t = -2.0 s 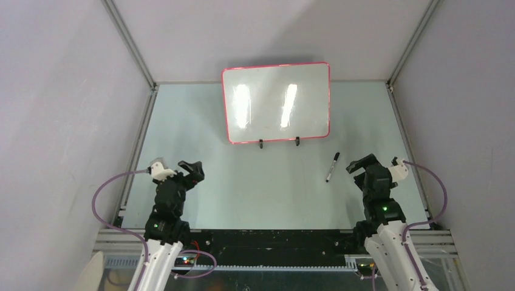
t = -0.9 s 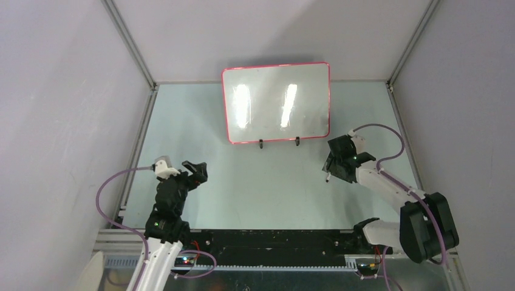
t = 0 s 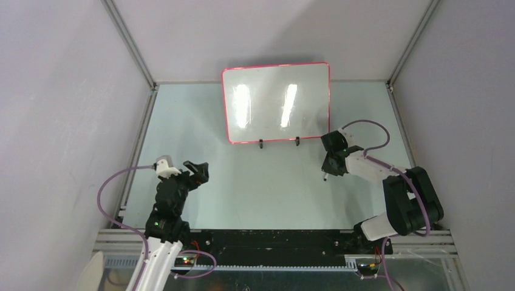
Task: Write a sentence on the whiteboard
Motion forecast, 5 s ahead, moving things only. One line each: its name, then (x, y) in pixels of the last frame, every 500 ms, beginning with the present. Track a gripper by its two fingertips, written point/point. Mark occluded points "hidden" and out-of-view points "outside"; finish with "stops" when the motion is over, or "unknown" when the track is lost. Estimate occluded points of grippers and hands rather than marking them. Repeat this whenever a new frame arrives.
white marker pen: (329, 167) (273, 178) (258, 193) (260, 192) (261, 191) (261, 179) (262, 173) (263, 171) (263, 168) (279, 171) (295, 175)
black marker cap: hidden (265, 165) (247, 183) (249, 181) (251, 179) (250, 169) (250, 165) (249, 162) (248, 160) (232, 162) (214, 164)
robot's left gripper: (189, 171)/(206, 164) (219, 165)/(231, 166) (236, 168)/(243, 171) (248, 174)/(251, 176) (252, 174)/(252, 174) (251, 166)/(251, 166) (248, 152)/(248, 152) (246, 151)/(246, 151) (246, 152)/(246, 152) (232, 144)/(232, 144) (209, 139)/(209, 139)
robot's right gripper: (328, 171)/(328, 171) (277, 183)/(277, 183) (262, 197)/(262, 197) (263, 194)/(263, 194) (263, 194)/(263, 193) (267, 181)/(280, 170) (268, 169)/(274, 164) (264, 168)/(265, 167) (265, 170)/(266, 169) (275, 173)/(276, 173) (292, 182)/(293, 182)

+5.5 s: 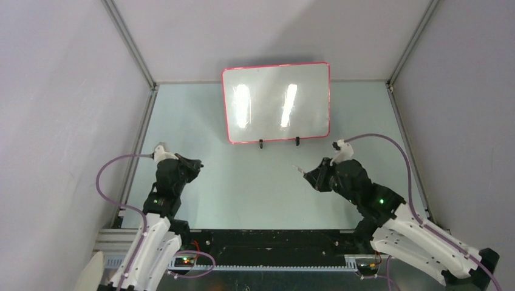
white marker pen: (311, 178) (311, 170) (311, 170) (309, 174) (310, 169) (315, 167) (299, 153) (296, 107) (286, 59) (280, 70) (279, 82)
black marker cap: (199, 166) (196, 170) hidden (197, 179) stops
robot's left gripper: (198, 162)/(198, 162) (191, 169)/(191, 169) (185, 173)/(194, 167) (194, 147)/(210, 141) (210, 116)/(223, 112) (212, 107)/(220, 104) (210, 104)/(216, 101) (209, 102)/(215, 99) (204, 91)/(210, 86) (212, 89)/(217, 88) (228, 90)/(231, 89)
robot's right gripper: (305, 175)/(307, 175) (306, 168)/(307, 168) (306, 169)/(308, 169) (308, 174)/(309, 173) (309, 168)/(310, 168) (316, 166)/(317, 167) (300, 153)/(301, 154) (293, 110)/(294, 110) (284, 48)/(285, 48) (279, 71)/(280, 71) (279, 85)/(280, 85)

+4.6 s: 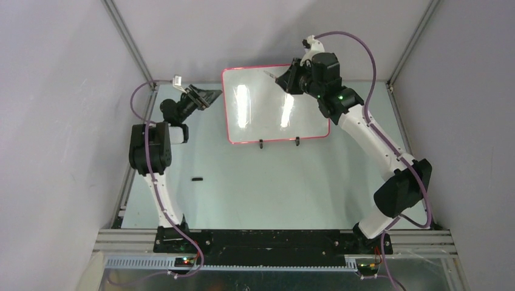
red-framed whiteboard: (277, 103) (277, 103) (279, 104) (283, 107) (288, 112) stops
robot's left gripper: (216, 93)/(221, 90) (230, 91)/(232, 90) (233, 92)/(233, 92) (242, 105)/(242, 105) (245, 112)/(245, 112) (245, 114)/(245, 115) (226, 108)/(229, 108) (204, 101)/(219, 98) (178, 87)/(195, 75) (181, 100)/(199, 92) (195, 96)/(211, 93)

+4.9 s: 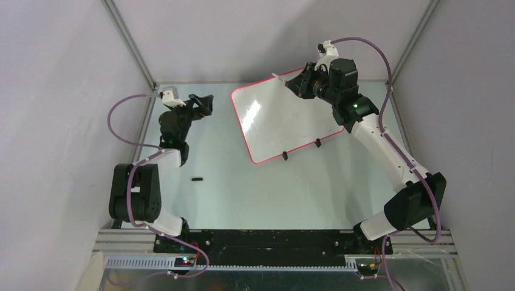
red-framed whiteboard: (288, 114) (288, 114) (288, 114) (288, 114) (288, 114) (288, 114) (289, 113) (289, 113) (290, 122) (294, 132) (295, 132)
white marker pen: (286, 82) (285, 82) (286, 83) (287, 82) (287, 82) (287, 82) (288, 83) (288, 83) (290, 84) (284, 91) (278, 96)
robot's left gripper: (193, 99)/(210, 95) (219, 88)/(223, 87) (232, 88)/(234, 87) (238, 89)/(238, 88) (239, 94)/(239, 91) (240, 99)/(242, 95) (244, 94)/(245, 94) (244, 95)/(244, 95) (245, 99)/(245, 99) (251, 103)/(250, 103) (250, 99)/(248, 99)
robot's right gripper: (288, 83)/(289, 83) (286, 82)/(288, 82) (288, 84)/(289, 84) (289, 83)/(290, 83) (290, 83)/(291, 83) (290, 84)/(291, 84) (290, 85)/(292, 85) (291, 85)/(293, 85) (292, 87)/(294, 87) (286, 92)/(287, 92) (277, 97)/(279, 96)

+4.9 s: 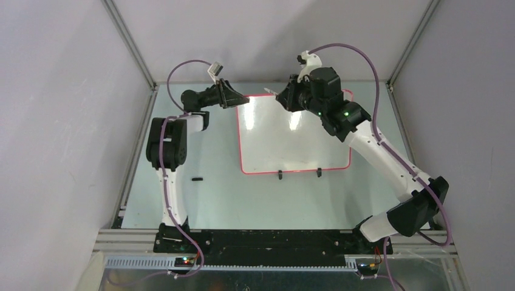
white marker pen: (278, 96) (271, 101) (263, 107) (257, 114) (254, 115) (253, 113) (253, 111) (253, 112) (253, 112) (253, 113) (254, 116)
robot's right gripper: (278, 97)/(280, 97) (265, 103)/(267, 102) (262, 107)/(264, 107) (255, 114)/(256, 113) (251, 119)/(252, 119) (251, 118)/(253, 117) (251, 114)/(253, 114) (251, 114)/(252, 114) (251, 116)/(253, 115) (253, 119)/(255, 119) (252, 123)/(254, 122)

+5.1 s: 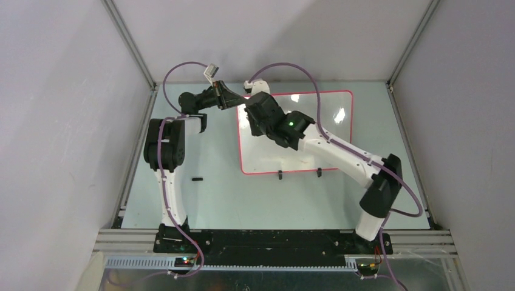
white marker pen: (254, 117) (264, 121) (257, 127) (257, 128) (255, 125) stops
robot's right gripper: (253, 123)/(255, 123) (265, 122)/(266, 121) (257, 128)/(258, 127) stops

